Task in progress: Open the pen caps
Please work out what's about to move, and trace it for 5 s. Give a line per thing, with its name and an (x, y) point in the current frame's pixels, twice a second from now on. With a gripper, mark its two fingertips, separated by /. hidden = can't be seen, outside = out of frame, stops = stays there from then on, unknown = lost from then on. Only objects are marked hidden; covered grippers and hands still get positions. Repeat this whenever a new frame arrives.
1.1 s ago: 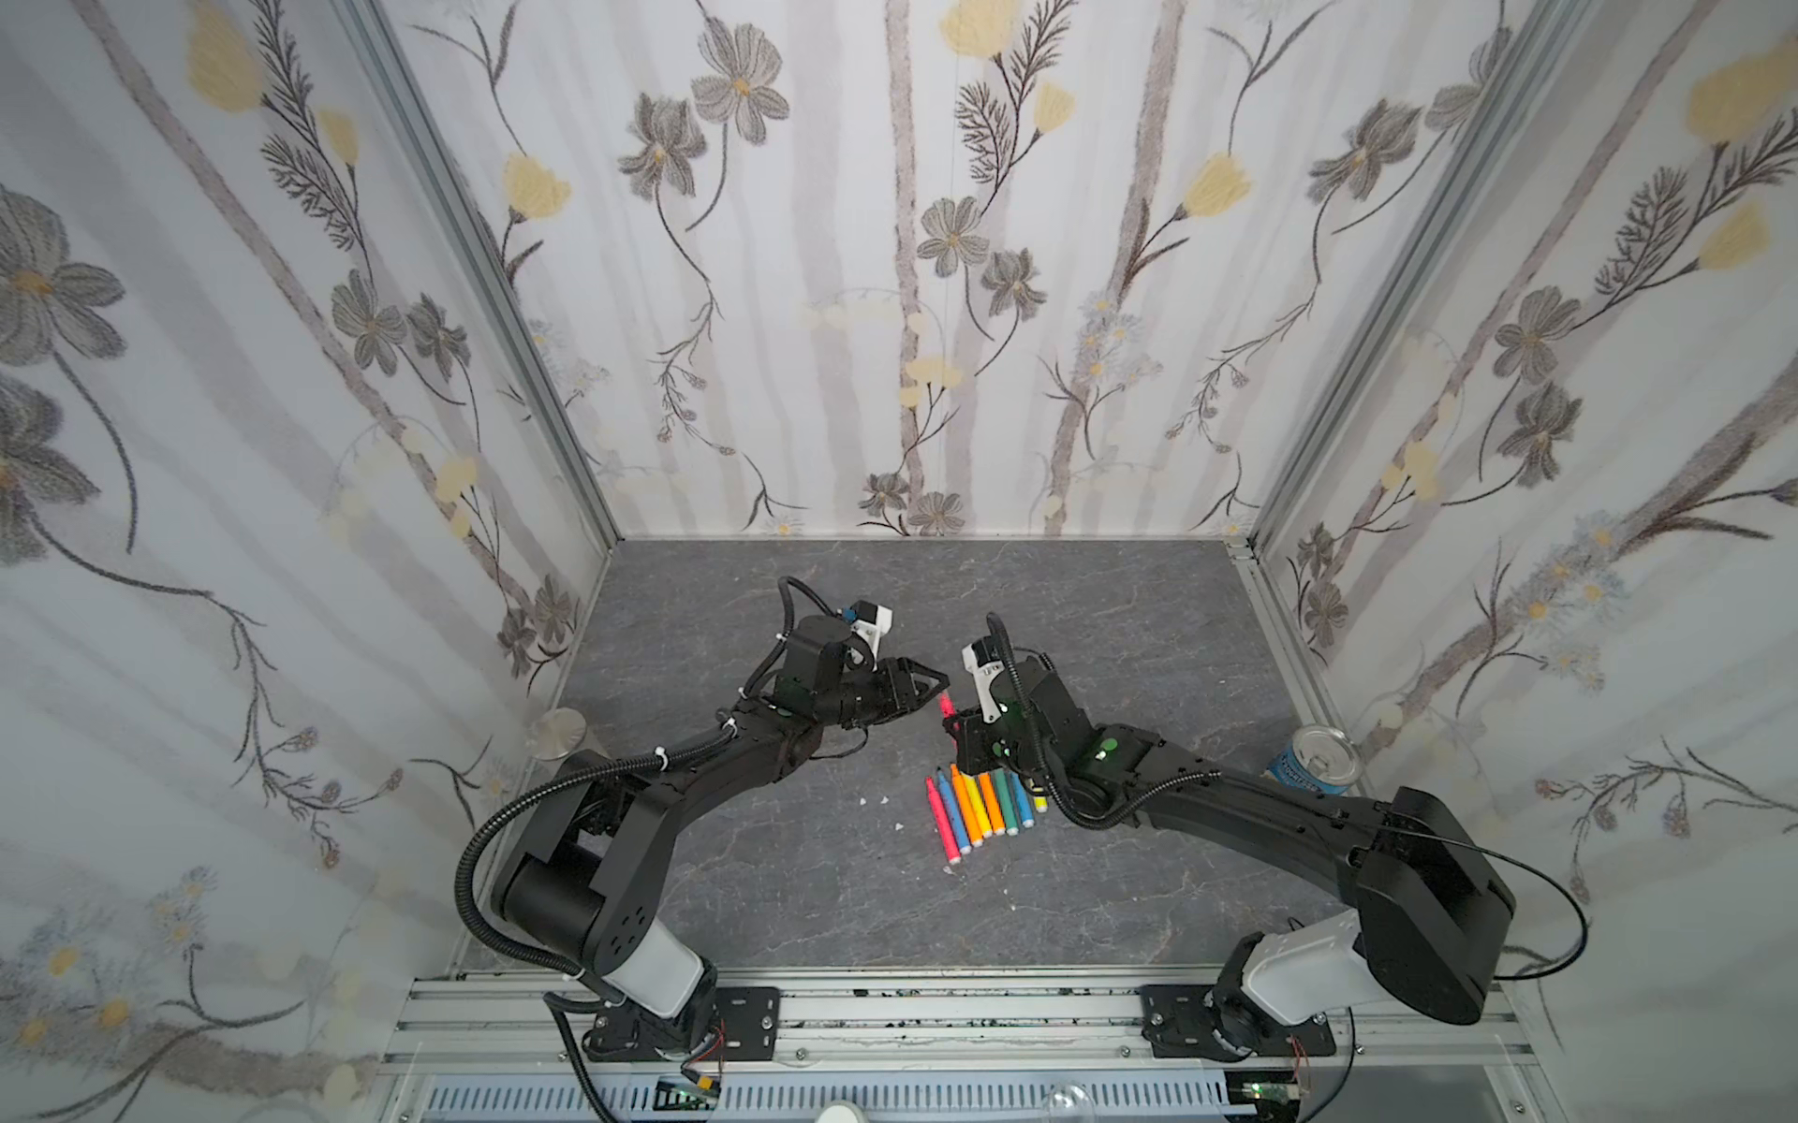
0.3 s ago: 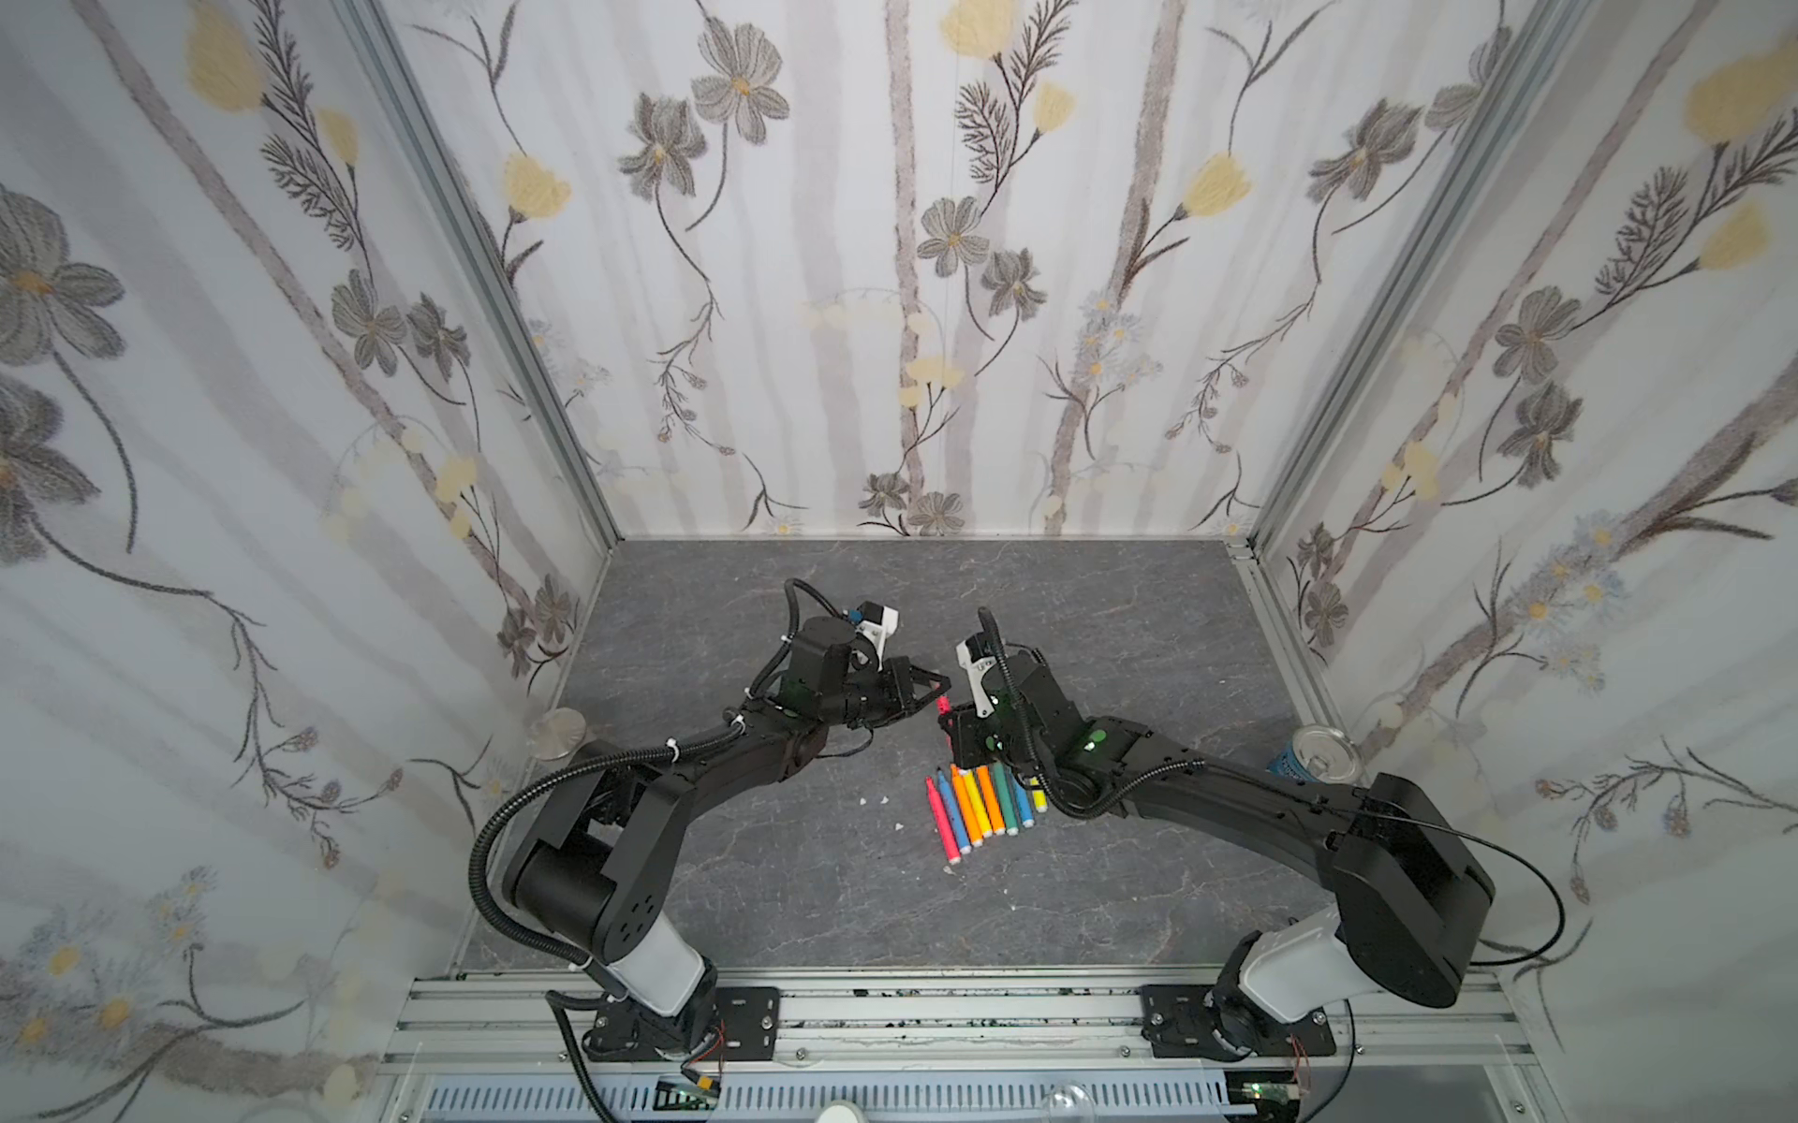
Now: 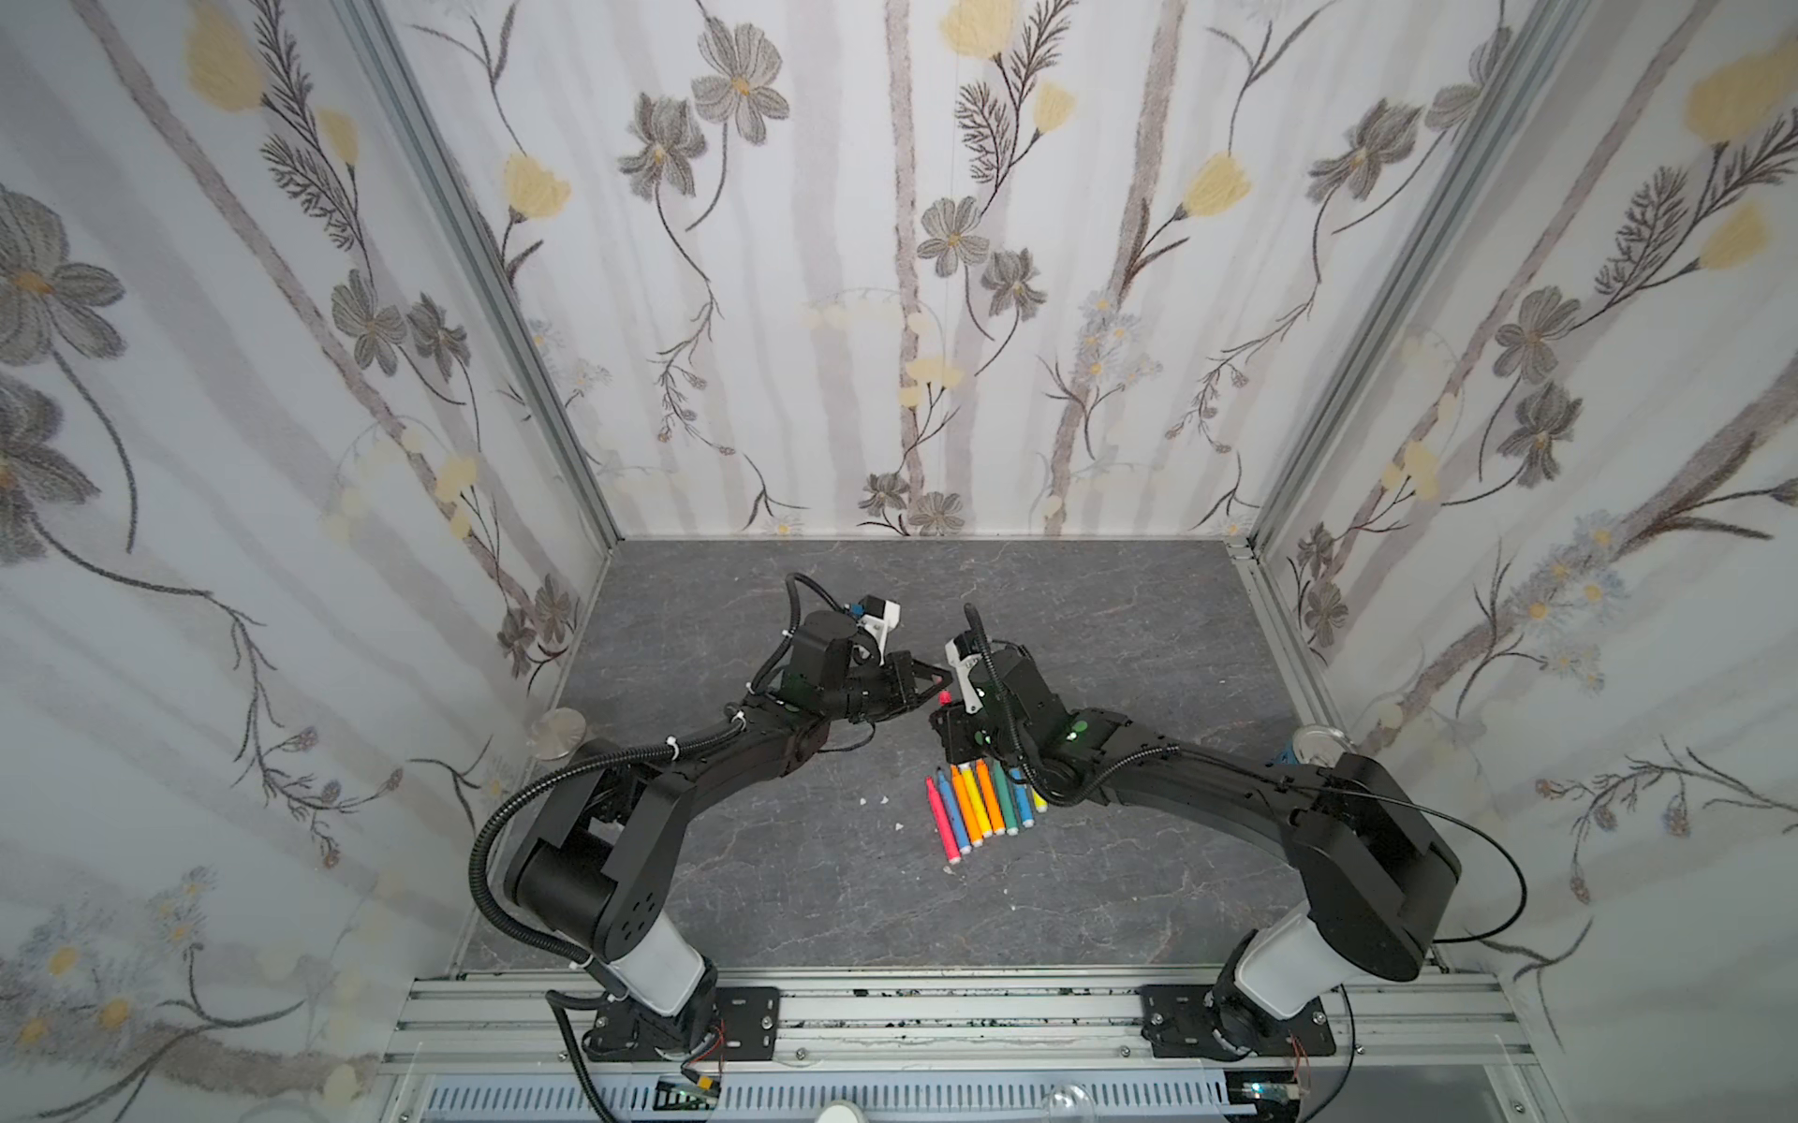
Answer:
pink highlighter pen: (952, 727) (950, 727) (938, 780) (907, 809) hidden hidden hidden (916, 831) stops
translucent pen cap: (938, 688) (935, 685) (877, 654) (820, 674) (818, 690) stops
left gripper: (950, 677)/(941, 688) (947, 677)/(938, 688) (885, 646)/(877, 660) (829, 665)/(820, 682) (822, 691)/(813, 706) (820, 699)/(812, 710) (818, 692)/(809, 706) (816, 683)/(805, 701) (787, 667)/(788, 695) (742, 646)/(761, 688) (728, 671)/(753, 730)
right gripper: (938, 722)/(958, 716) (935, 722)/(955, 716) (924, 786)/(944, 778) (896, 814)/(916, 806) (901, 831)/(921, 822) (904, 834)/(924, 825) (901, 833)/(925, 823) (895, 832)/(927, 821) (960, 795)/(983, 769) (1070, 736)/(1076, 685) (1177, 736)/(1200, 685)

